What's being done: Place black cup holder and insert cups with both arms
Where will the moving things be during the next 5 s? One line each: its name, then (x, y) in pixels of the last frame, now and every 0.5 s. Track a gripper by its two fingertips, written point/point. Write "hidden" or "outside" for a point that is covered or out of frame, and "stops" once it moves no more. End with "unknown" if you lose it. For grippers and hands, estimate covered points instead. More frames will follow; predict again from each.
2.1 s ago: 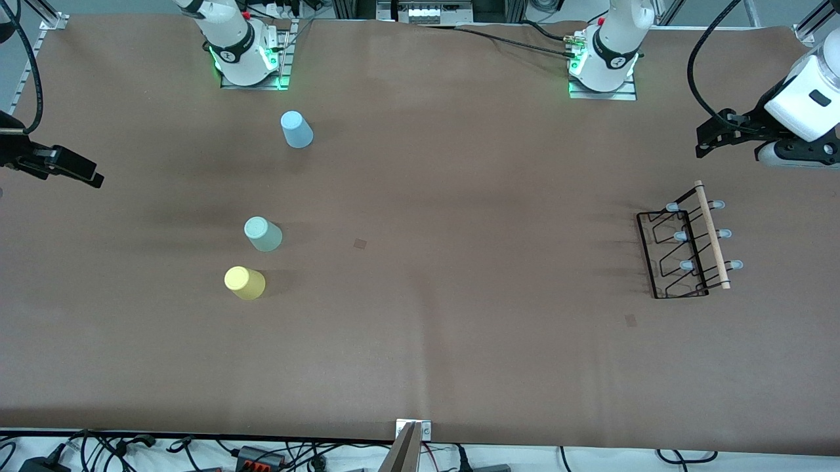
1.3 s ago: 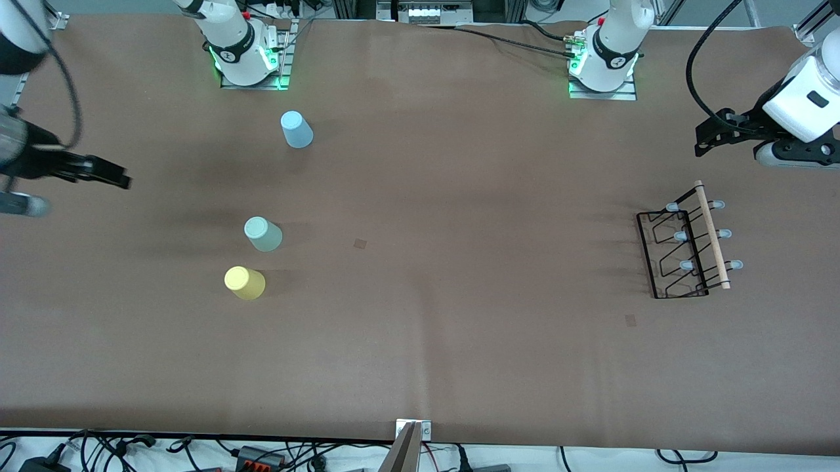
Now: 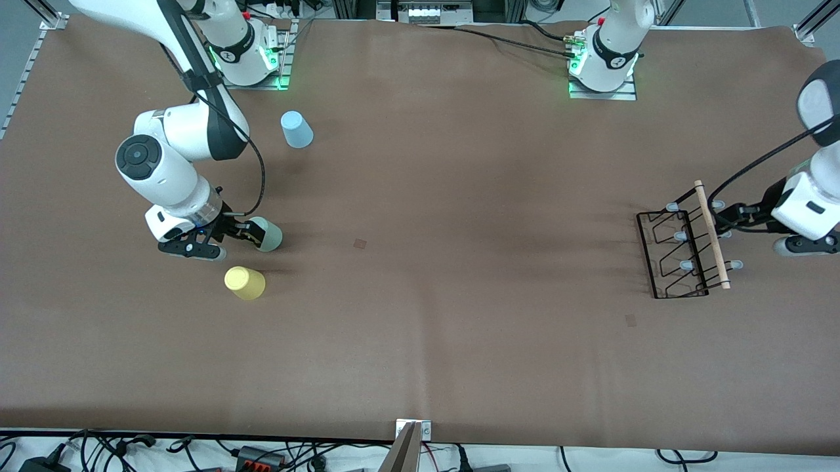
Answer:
black wire cup holder with wooden handle: (686, 245) (686, 245) (686, 245) (688, 246) (684, 248) (649, 245) (578, 234) (492, 221) (440, 215) (427, 216) (427, 216)
pale green cup: (264, 233) (264, 233) (264, 233) (264, 233) (264, 234) (265, 235) (246, 236) (219, 236) (199, 232) (188, 225) (198, 223)
robot's left gripper: (719, 231)/(766, 227) (706, 245)/(749, 241) (695, 240)/(722, 238) (706, 240)/(714, 239) (719, 242)/(727, 241) (690, 245)/(698, 245) (577, 223)/(584, 225) (476, 203)/(483, 204) (429, 200)/(436, 201) (422, 207)/(429, 208) (411, 209)/(439, 211)
robot's right gripper: (222, 240)/(257, 244) (234, 235)/(267, 241) (243, 234)/(276, 240) (245, 231)/(277, 237) (246, 228)/(278, 234) (252, 230)/(275, 234) (252, 230)/(275, 235) (210, 234)/(236, 234) (172, 225)/(201, 223) (167, 219)/(198, 216) (175, 218)/(206, 214)

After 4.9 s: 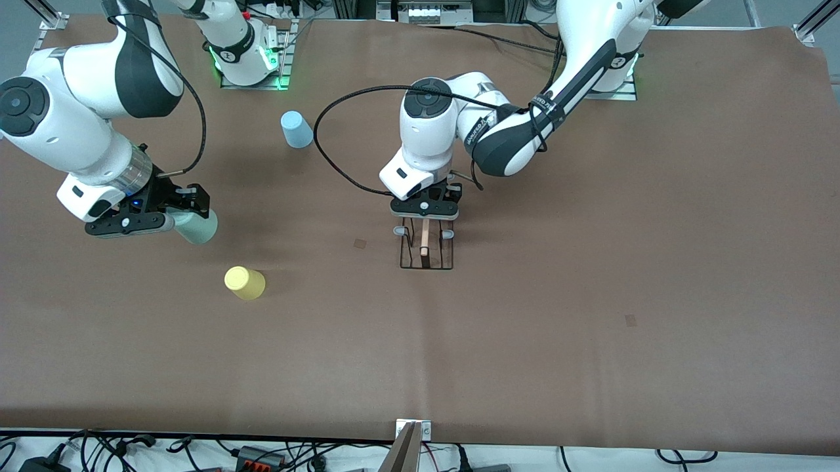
pale green cup: (196, 224) (224, 213) (312, 186) (381, 173) (396, 168) (403, 176) (405, 185) stops
robot's left gripper: (413, 209)/(438, 211) (444, 201)/(486, 207) (544, 204)/(592, 217) (628, 203)/(676, 209) (694, 194)/(745, 192) (718, 180)/(774, 182) (711, 170)/(766, 173) (709, 167)/(764, 170) stops
robot's right gripper: (174, 218)/(204, 215) (205, 205)/(235, 207) (306, 171)/(332, 182) (376, 163)/(397, 177) (389, 154)/(410, 168) (391, 162)/(413, 175) (378, 165)/(409, 181) (227, 206)/(266, 215) (191, 258)/(229, 257) (218, 278)/(253, 275) (228, 282)/(262, 279)

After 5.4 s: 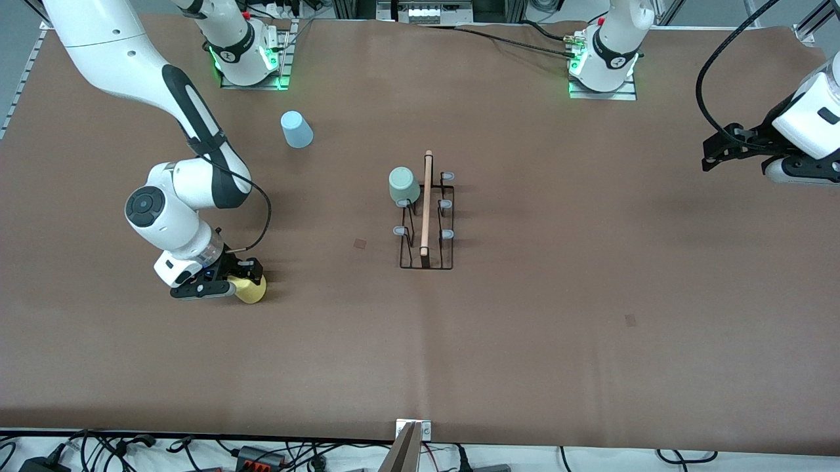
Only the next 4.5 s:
yellow cup: (247, 285) (261, 273) (355, 239) (389, 237) (397, 234) stops
robot's right gripper: (232, 285)/(257, 282) (237, 274)/(264, 274) (344, 229)/(369, 239) (376, 228)/(400, 240) (386, 225)/(410, 236) (366, 229)/(400, 244) (166, 241)/(212, 250) (24, 194)/(78, 202) (61, 177)/(107, 181) (68, 178)/(119, 181)

